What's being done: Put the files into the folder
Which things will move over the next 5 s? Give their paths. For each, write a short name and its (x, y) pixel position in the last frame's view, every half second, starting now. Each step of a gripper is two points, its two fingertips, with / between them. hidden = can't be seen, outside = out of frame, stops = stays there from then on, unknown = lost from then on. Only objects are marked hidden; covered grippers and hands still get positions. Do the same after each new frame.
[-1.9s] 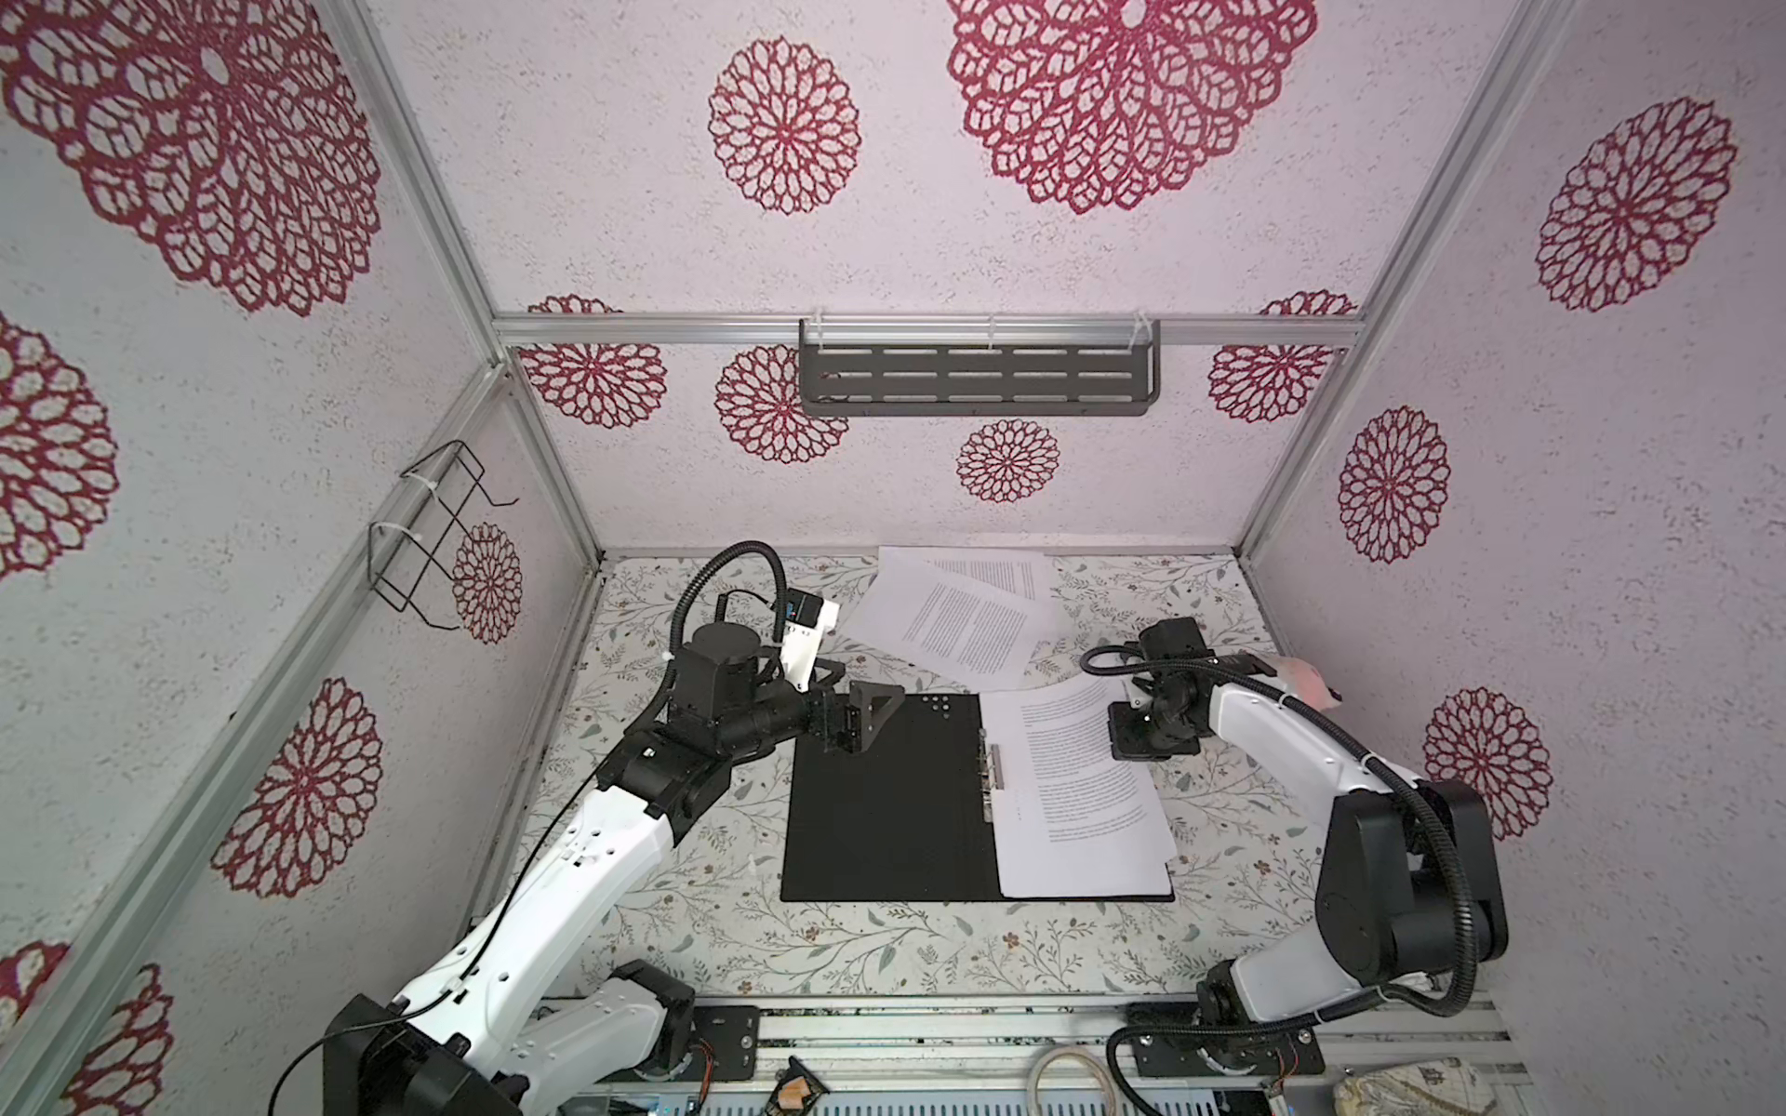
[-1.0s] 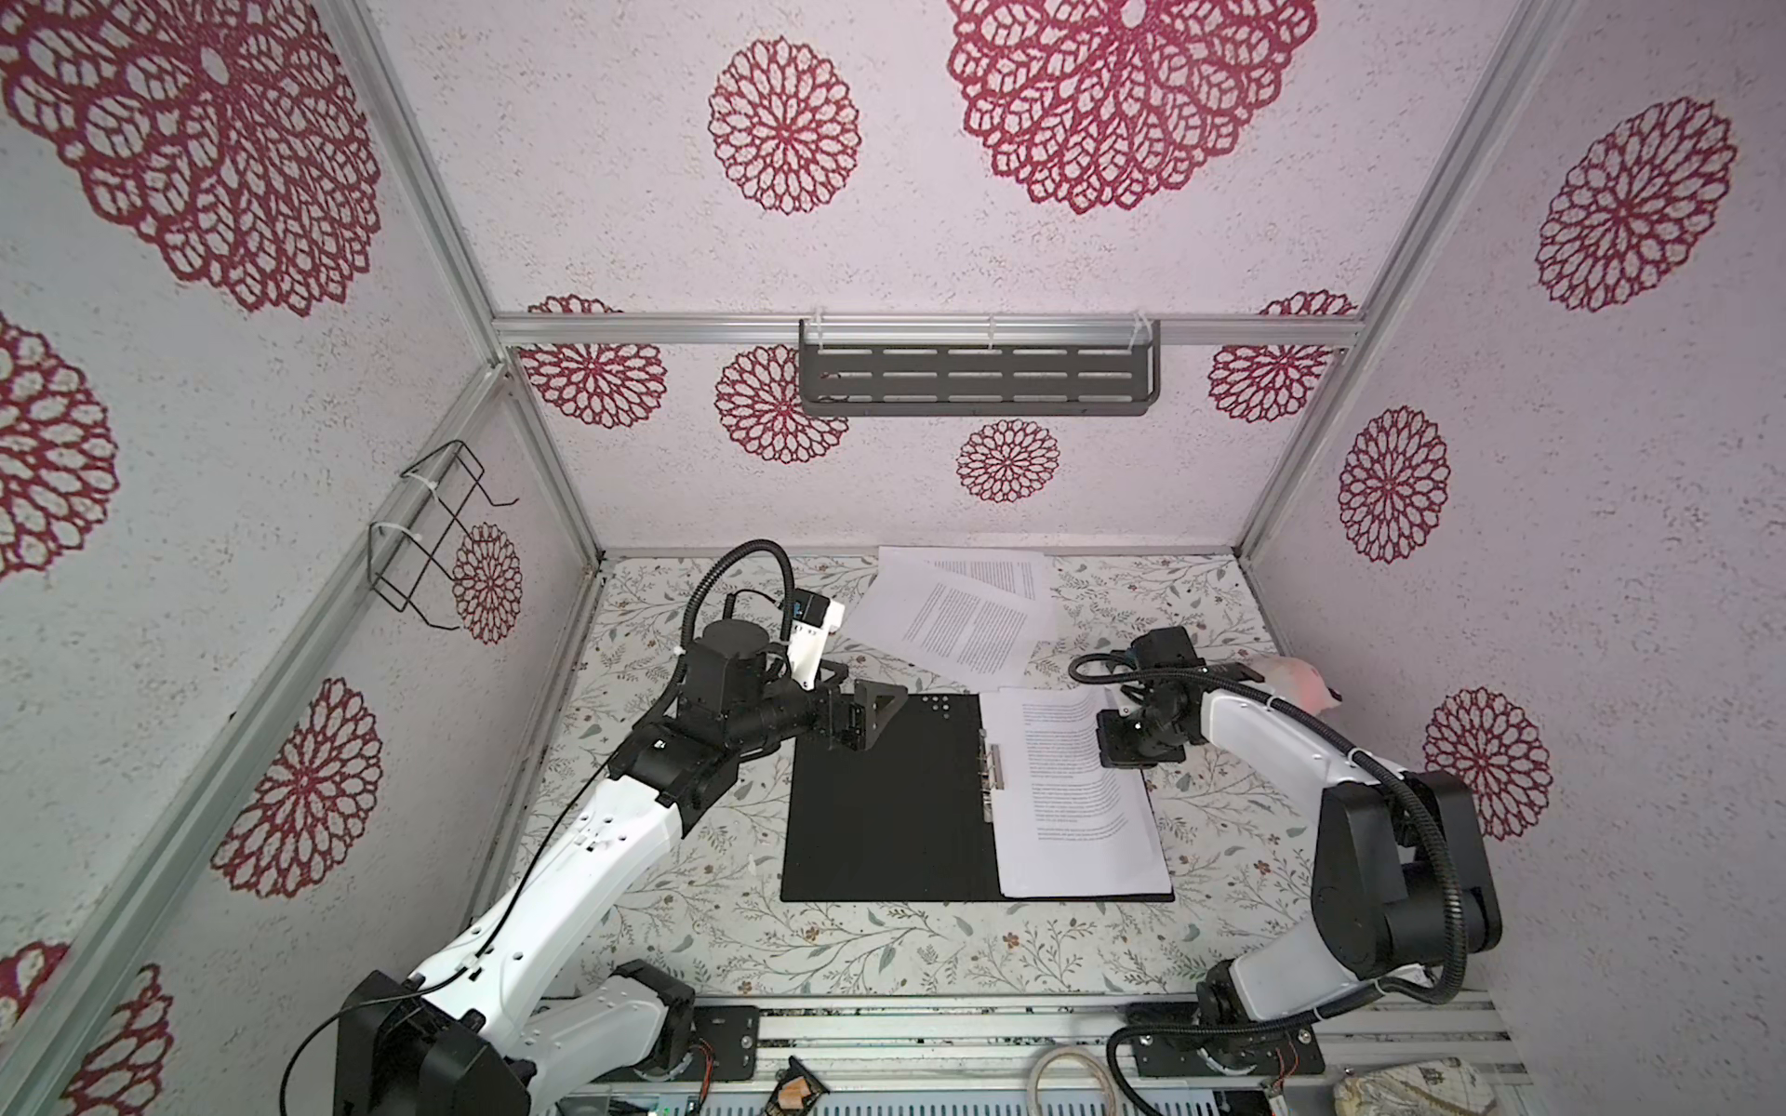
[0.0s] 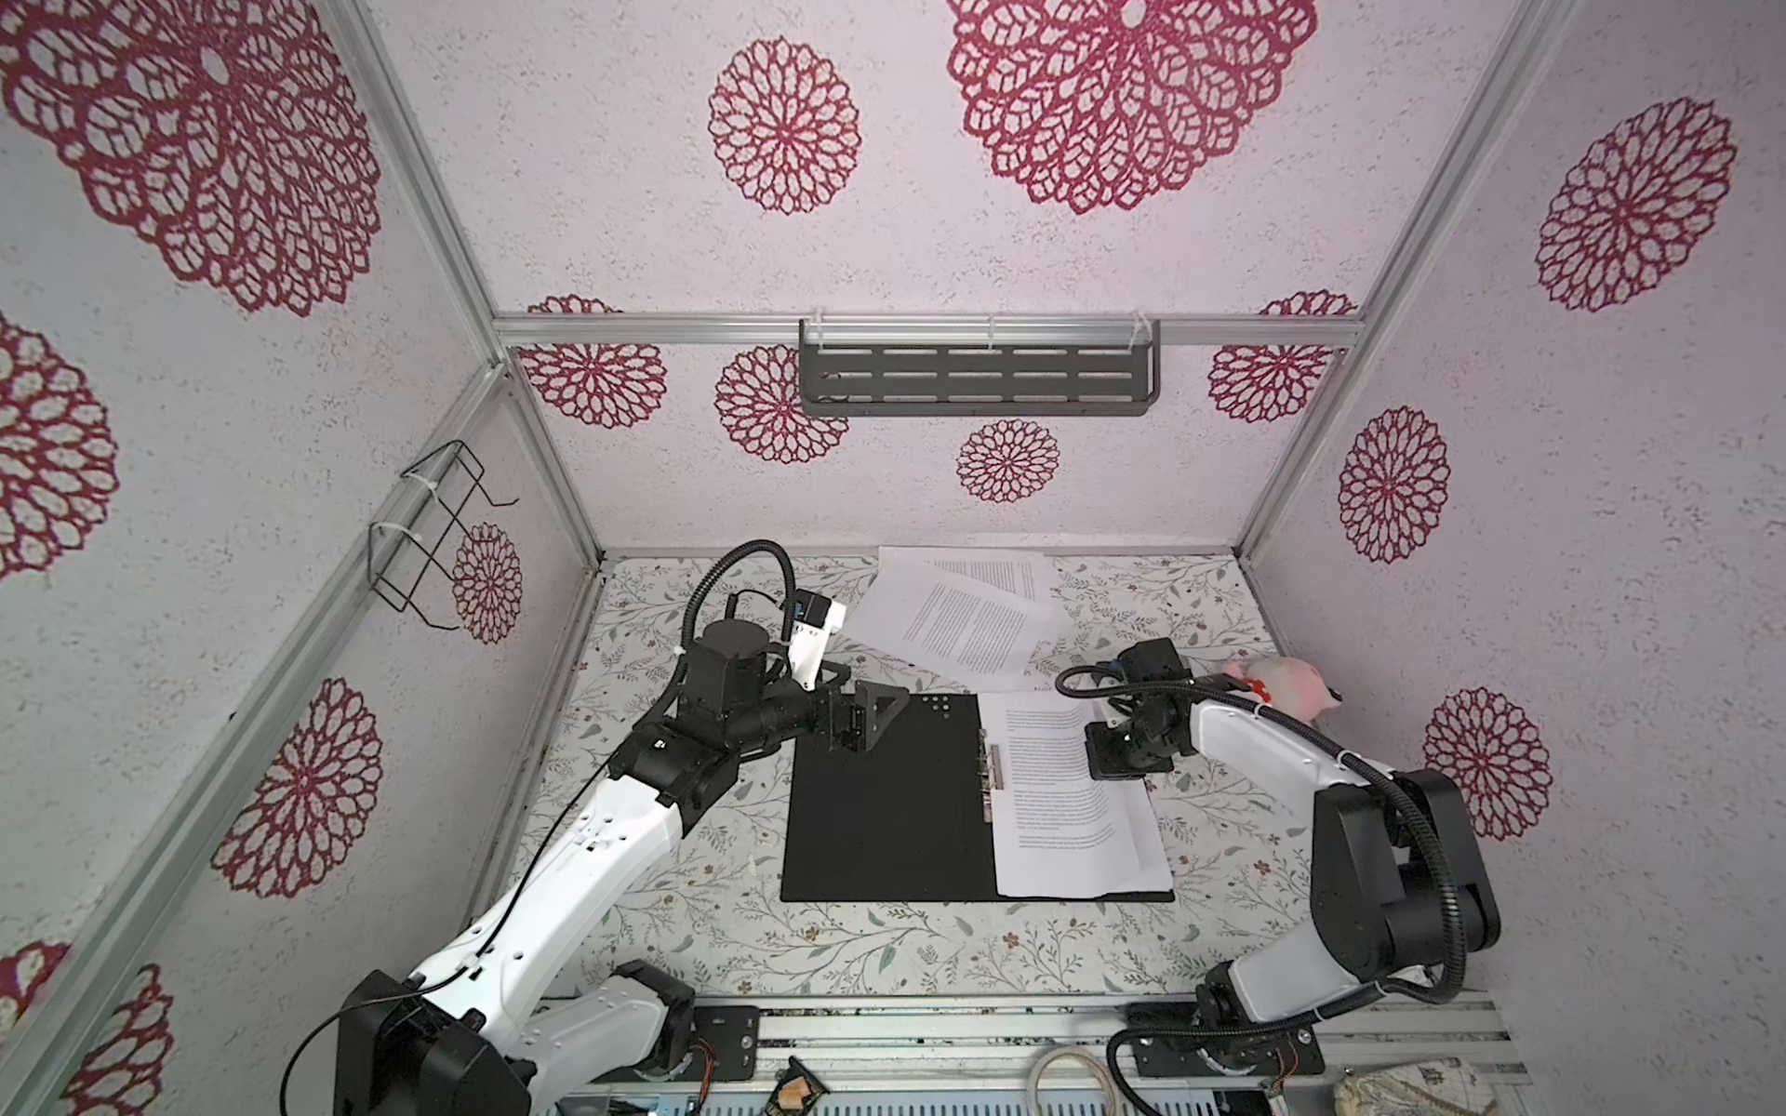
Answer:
robot's left gripper: (852, 673)/(908, 696) (853, 674)/(908, 697) (853, 674)/(908, 697) (853, 674)/(908, 697) (851, 672)/(906, 694) (823, 666)/(883, 669) (817, 657)/(872, 636) (831, 633)/(878, 613) (841, 634)/(886, 615) (851, 635)/(893, 617) (860, 634)/(901, 618)
robot's right gripper: (1092, 768)/(1094, 768) (1093, 768)/(1096, 768) (1093, 770)/(1101, 770) (1094, 771)/(1115, 771) (1122, 760)/(1152, 762) (1164, 694)/(1239, 716) (1117, 658)/(1164, 681) (1044, 664)/(1079, 682) (1019, 650)/(1049, 668) (1003, 622)/(1028, 643) (992, 611)/(1011, 634)

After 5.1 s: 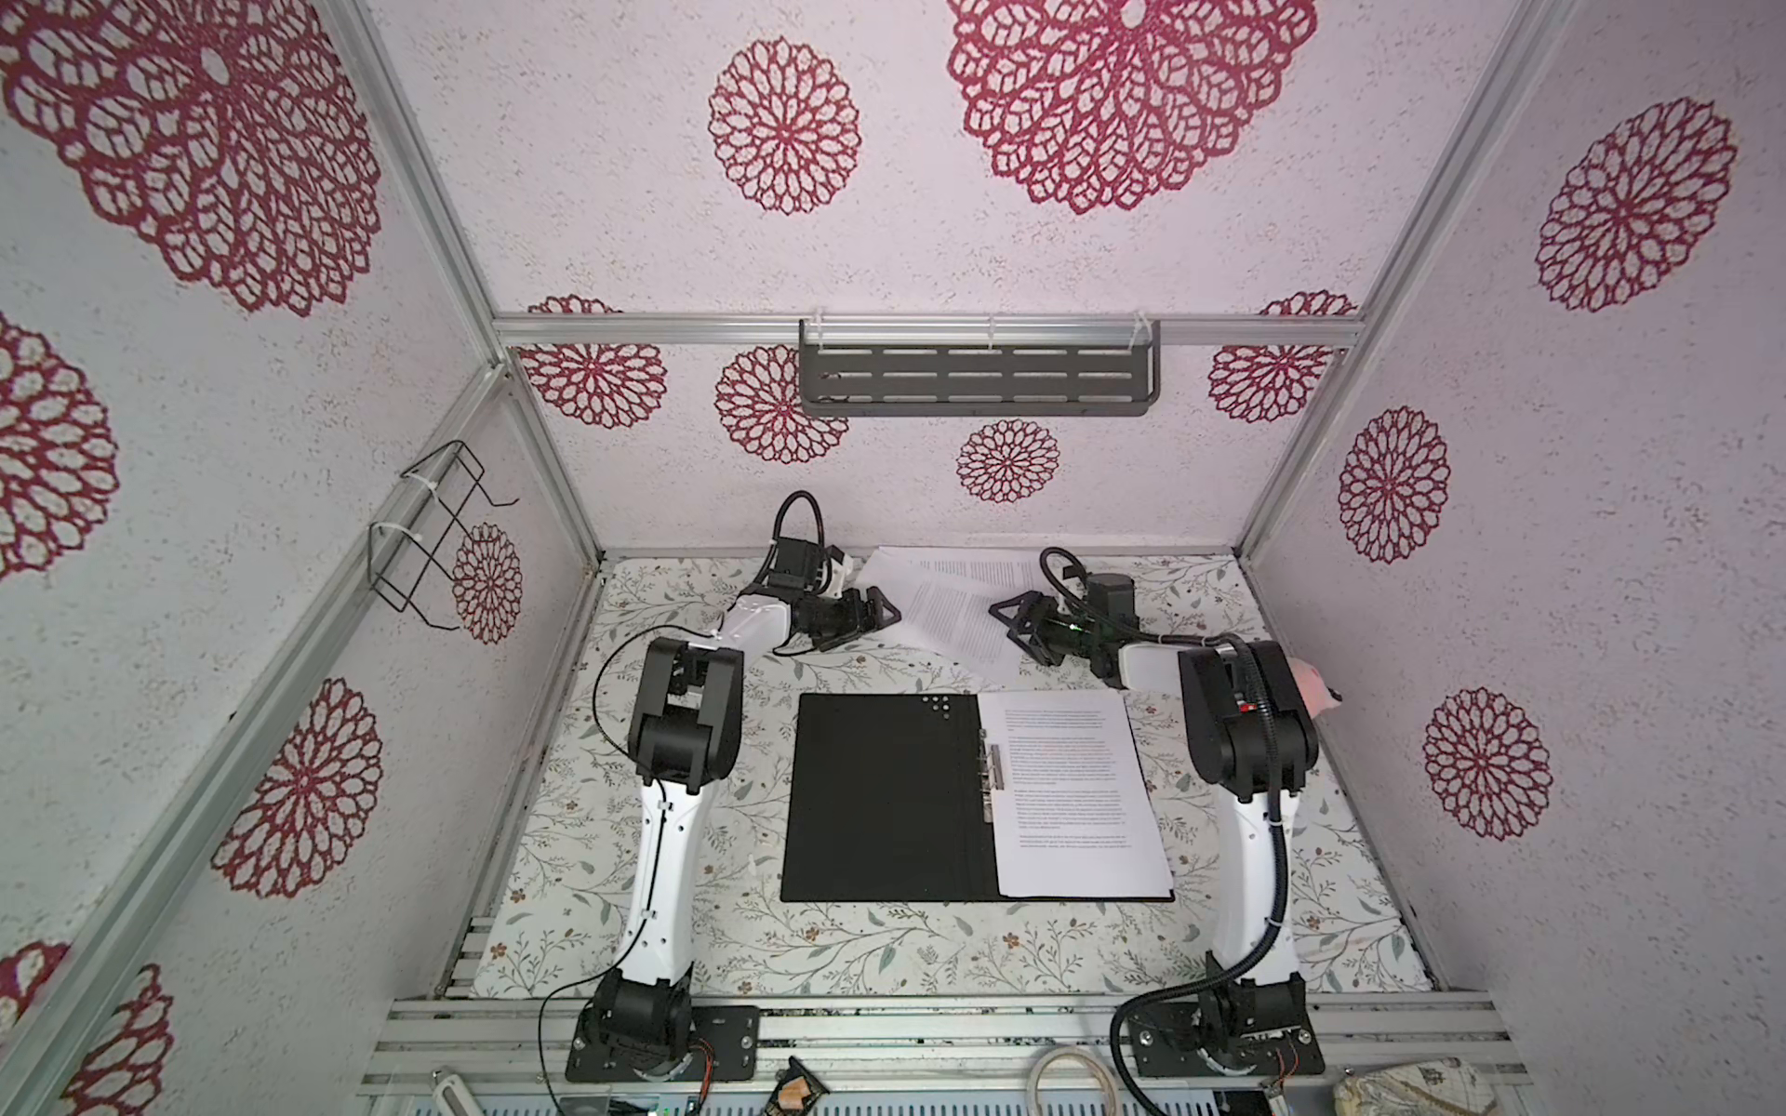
printed paper sheet: (935, 605) (979, 598) (987, 599) (996, 603) (1009, 611) (1006, 611) (996, 614) (988, 618) (980, 621) stops
printed paper sheet: (968, 591) (968, 591) (968, 591) (968, 591) (968, 591) (968, 591) (968, 591) (963, 595) (952, 599) (936, 606) (928, 610)
robot's left gripper: (861, 634)/(901, 618) (864, 636)/(902, 619) (878, 654)/(918, 636) (905, 648)/(952, 639) (940, 628)/(986, 623) (939, 647)/(986, 643) (947, 603)/(994, 601) (944, 630)/(990, 628) (924, 656)/(971, 653) stops
robot's right gripper: (990, 608)/(1007, 631) (988, 630)/(1004, 653) (1016, 609)/(1045, 626) (1044, 638)/(1074, 651) (1044, 665)/(1073, 670) (1021, 676)/(1049, 676) (1020, 681)/(1048, 681) (1019, 686)/(1046, 684) (1017, 673)/(1046, 674) (1009, 646)/(1043, 652) (1066, 645)/(1103, 661)

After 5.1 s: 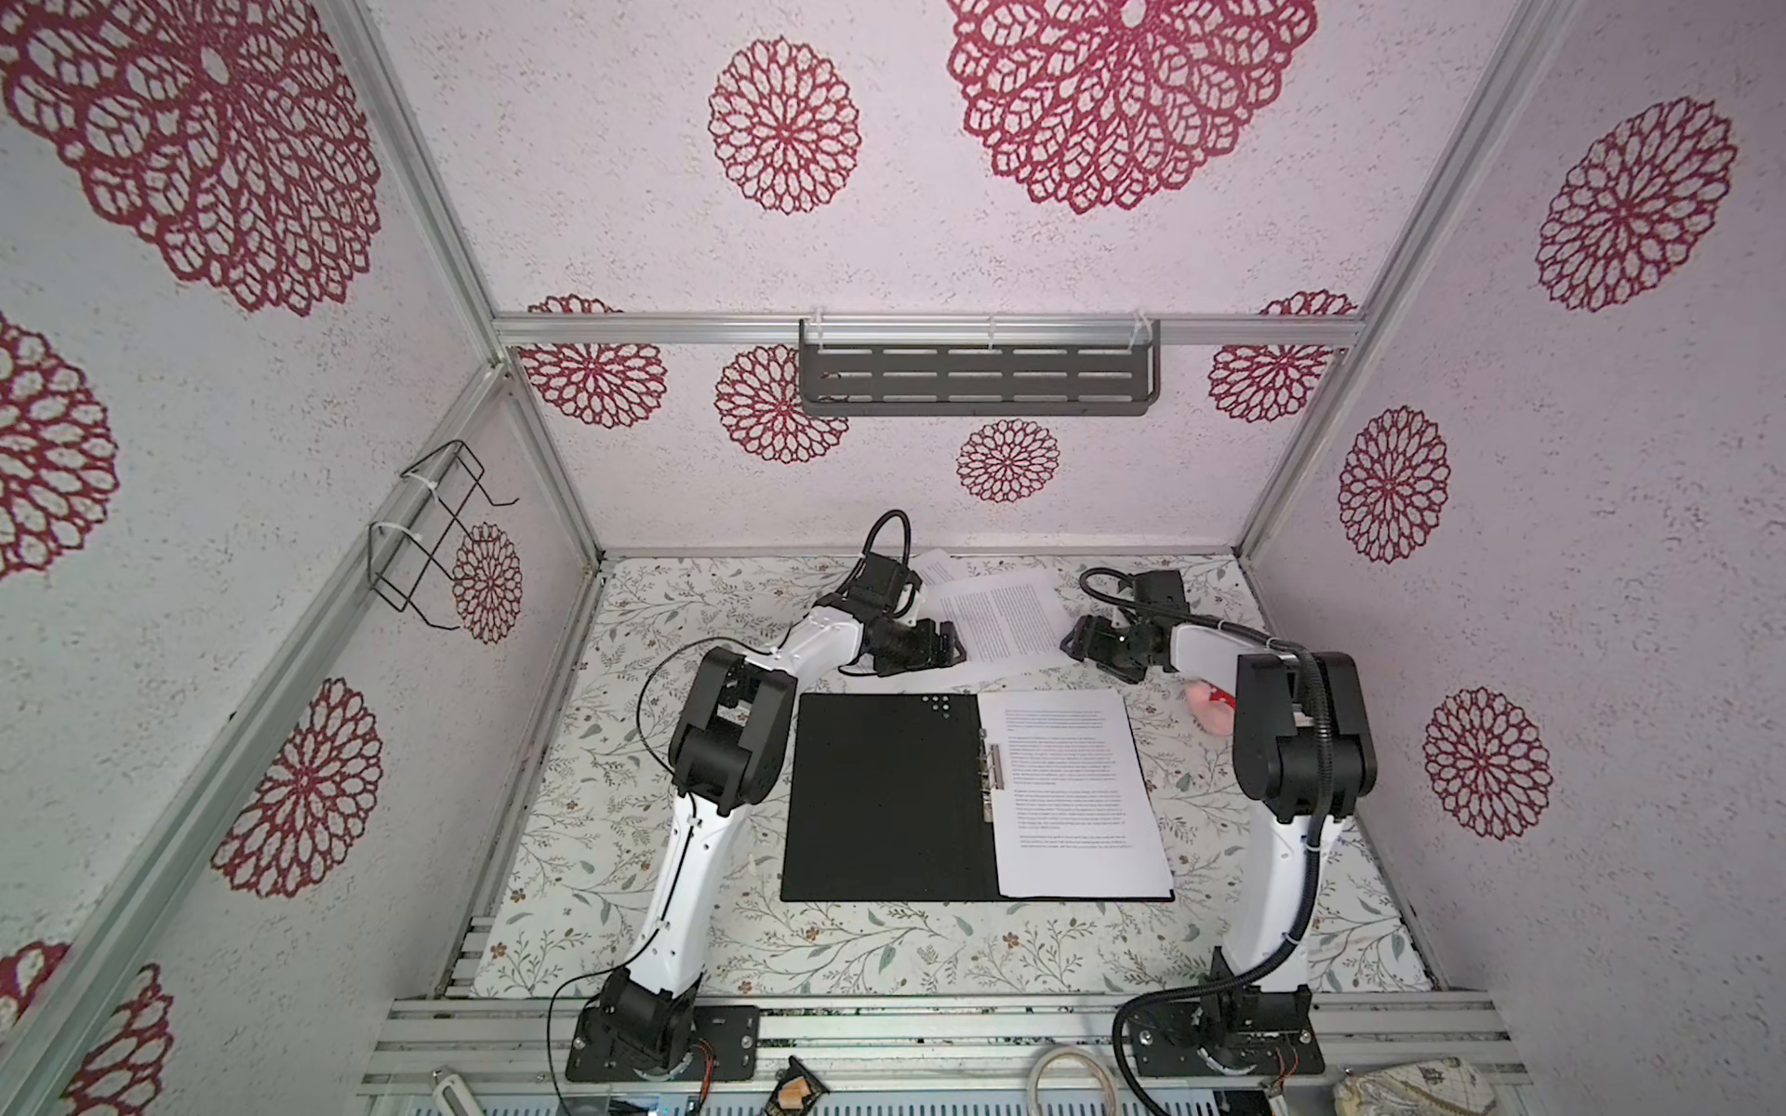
robot's left gripper: (914, 664)/(961, 656) (915, 665)/(961, 656) (914, 665)/(960, 656) (914, 665)/(959, 656) (914, 665)/(958, 655) (914, 665)/(958, 655) (914, 665)/(958, 655) (914, 665)/(957, 654) (914, 664)/(957, 653) (873, 597)/(923, 579) (806, 611)/(864, 610)
robot's right gripper: (1061, 645)/(1097, 661) (1042, 633)/(1069, 656) (1016, 631)/(1040, 657) (1061, 619)/(1092, 643) (1054, 627)/(1087, 649) (1015, 619)/(1042, 646) (994, 622)/(1012, 650) (993, 626)/(1002, 647) (995, 644)/(996, 647) (991, 609)/(992, 611) (999, 566)/(1001, 567)

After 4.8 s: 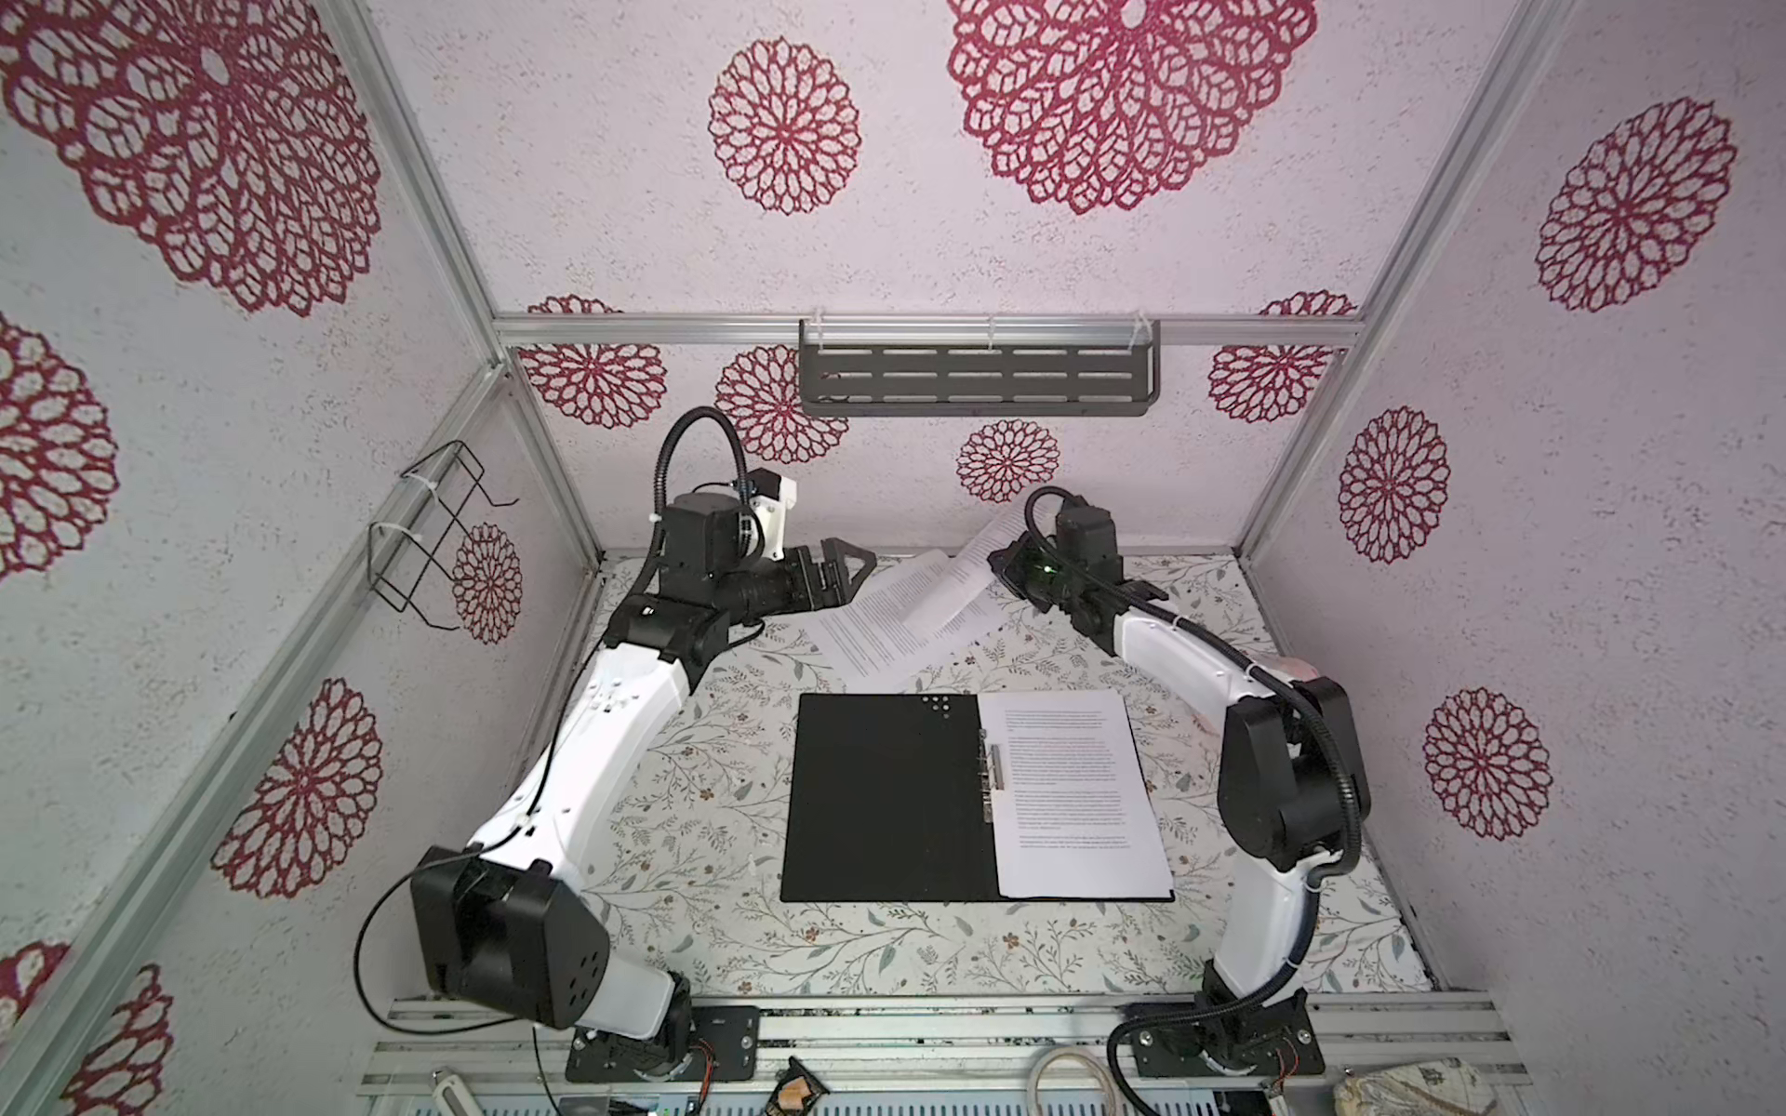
printed paper sheet: (941, 586) (993, 657) (1049, 735) (1091, 778) (1074, 790) stops
robot's left gripper: (818, 569)/(874, 560) (801, 632)/(858, 639) (811, 627)/(865, 635) (822, 631)/(875, 640) (828, 637)/(881, 644) (859, 676)/(911, 688) stops
robot's right gripper: (992, 555)/(994, 557) (1016, 618)/(1019, 619) (1105, 735)/(1108, 735) (1121, 747)/(1124, 746) (1109, 767)/(1112, 766) stops

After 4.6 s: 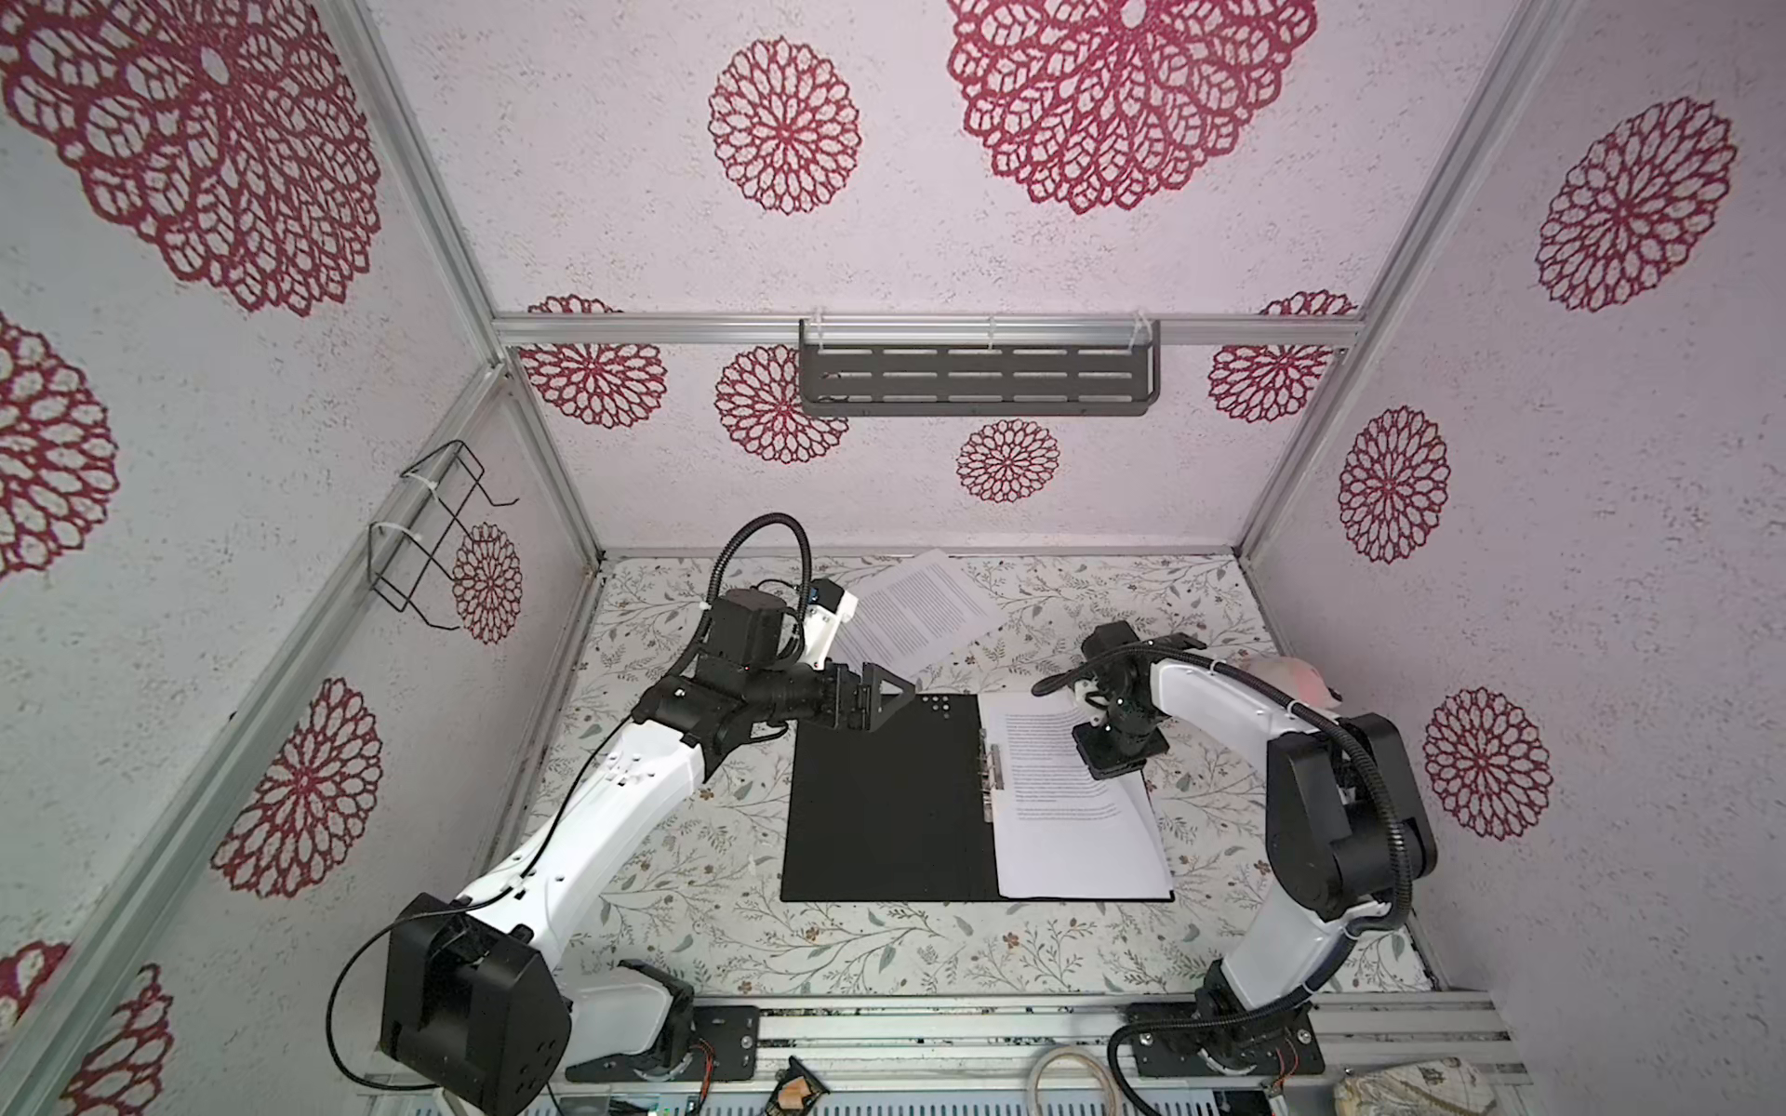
printed paper sheet: (904, 617) (904, 617) (904, 617) (904, 617) (904, 617) (904, 617) (906, 619) (911, 619) (921, 619) (943, 617) (945, 617)
robot's left gripper: (861, 682)/(913, 691) (860, 684)/(912, 694) (860, 685)/(912, 694) (852, 683)/(907, 690) (781, 642)/(836, 618) (813, 622)/(864, 602) (830, 634)/(879, 617) (850, 648)/(900, 635) (857, 652)/(906, 640) (896, 663)/(947, 656) (904, 659)/(953, 649)
robot's right gripper: (1101, 776)/(1106, 775) (1097, 775)/(1112, 771) (1091, 769)/(1125, 760) (1105, 725)/(1179, 719) (1094, 647)/(1158, 668) (1042, 658)/(1096, 675) (1033, 676)/(1087, 690) (1008, 617)/(1056, 632) (986, 586)/(1028, 605) (961, 589)/(1003, 607) (947, 603)/(984, 623)

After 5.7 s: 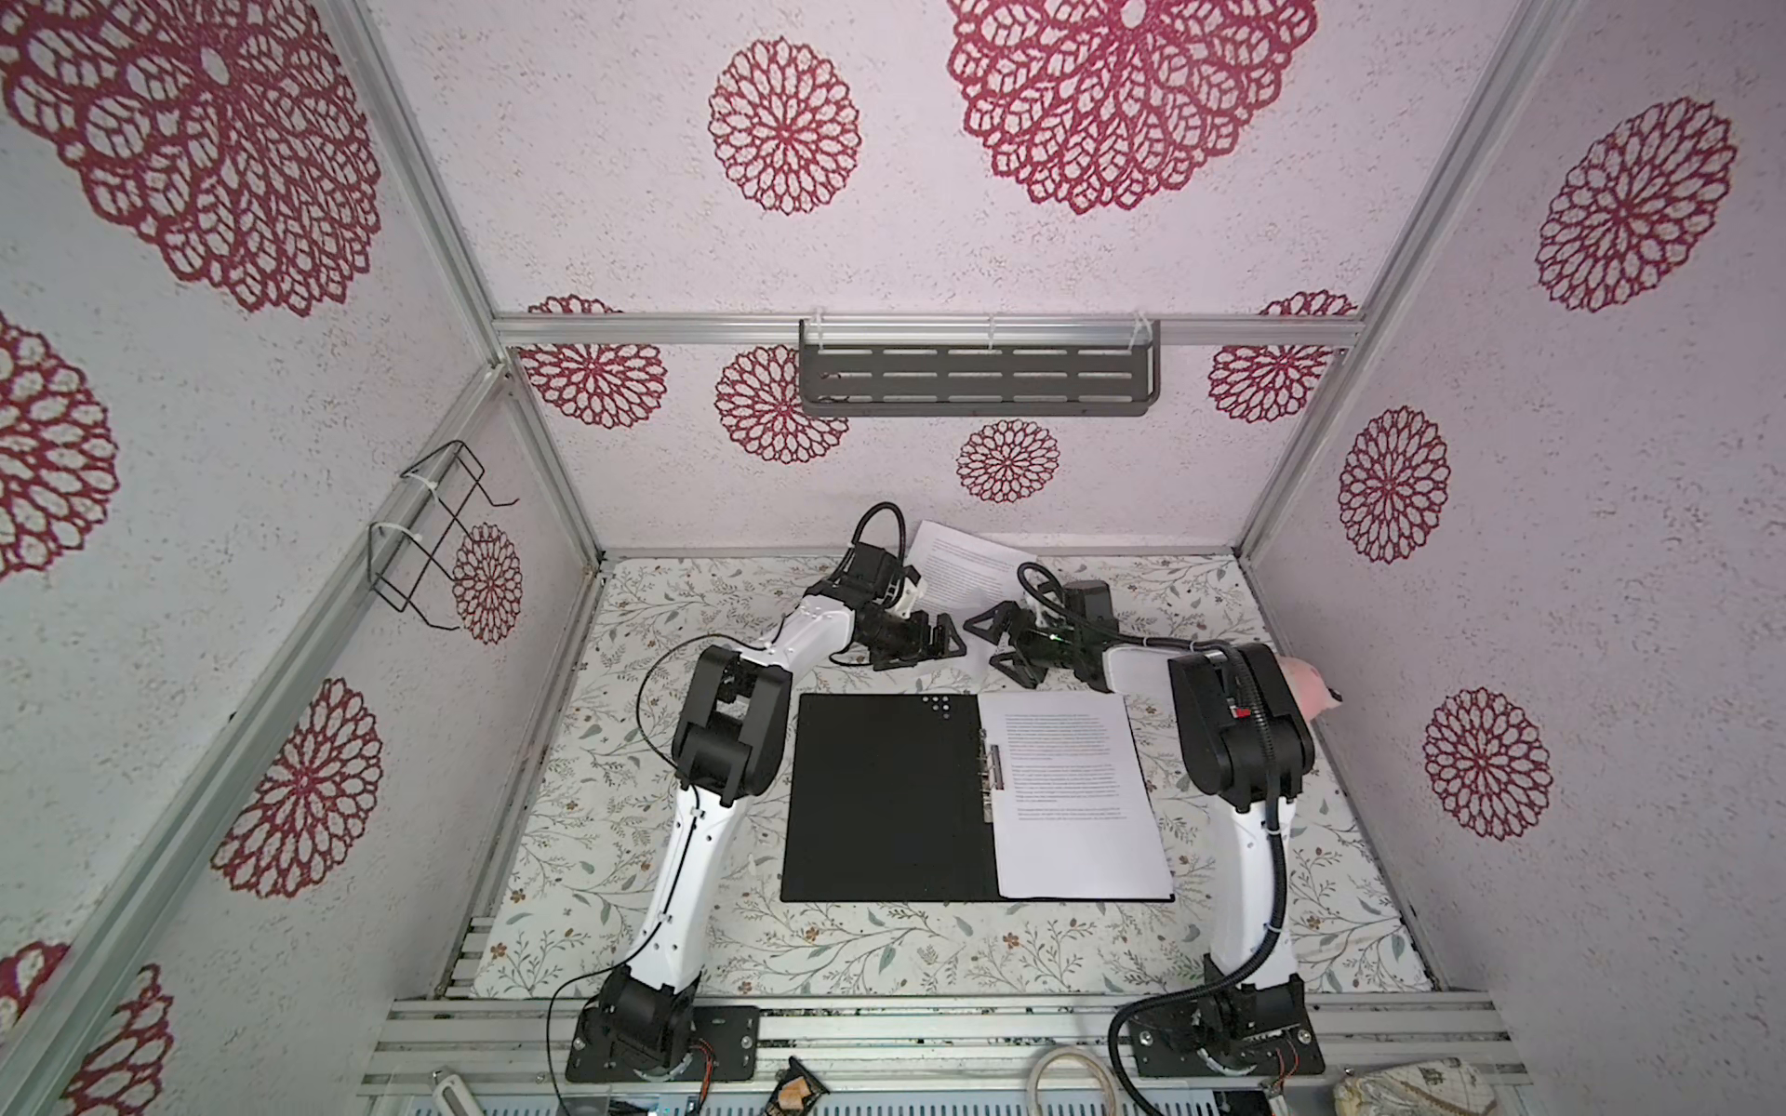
printed paper sheet: (957, 597) (960, 617) (935, 625) (924, 625) (924, 623) (913, 614) (913, 615) (918, 619) (920, 620) (923, 614) (921, 603)
robot's left gripper: (917, 665)/(965, 654) (926, 674)/(973, 663) (931, 690)/(979, 676) (884, 647)/(929, 626) (875, 646)/(920, 626) (874, 647)/(919, 629) (873, 647)/(918, 629) (873, 647)/(918, 629) (873, 647)/(917, 629) (874, 647)/(918, 626) (848, 577)/(895, 561)
robot's right gripper: (966, 625)/(990, 660) (993, 622)/(1019, 658) (1000, 624)/(1033, 653) (982, 644)/(1019, 668) (966, 655)/(1008, 677) (937, 627)/(973, 648) (933, 644)/(960, 670) (936, 617)/(965, 640) (949, 626)/(962, 638) (958, 623)/(959, 625) (985, 560)/(986, 562)

